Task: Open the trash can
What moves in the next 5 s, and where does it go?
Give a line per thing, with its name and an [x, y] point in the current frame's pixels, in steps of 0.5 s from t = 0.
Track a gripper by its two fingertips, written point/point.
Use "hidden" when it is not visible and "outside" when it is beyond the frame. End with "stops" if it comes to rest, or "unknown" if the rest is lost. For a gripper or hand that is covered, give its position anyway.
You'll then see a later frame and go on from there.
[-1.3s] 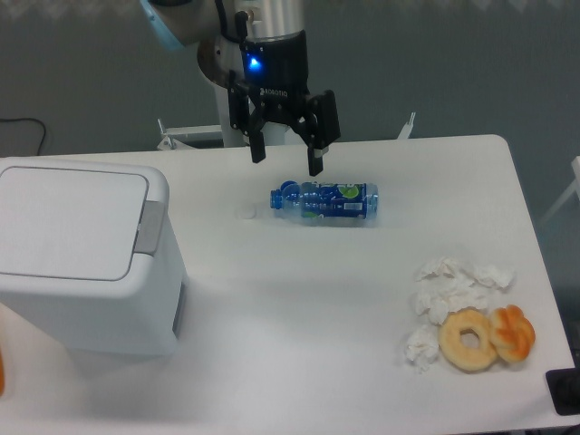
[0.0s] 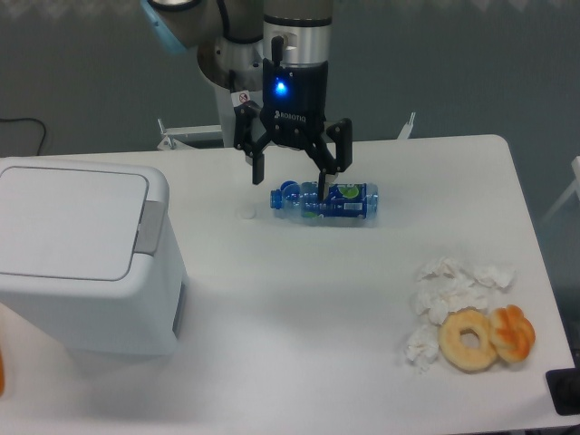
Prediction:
gripper: [321, 197]/[262, 182] [302, 218]/[235, 205] [266, 234]/[199, 223] [247, 239]/[180, 226] [233, 246]/[167, 231] [231, 248]/[166, 234] [228, 251]/[162, 236] [228, 252]/[163, 237] [228, 252]/[163, 237] [228, 253]/[163, 238] [259, 250]/[189, 236]

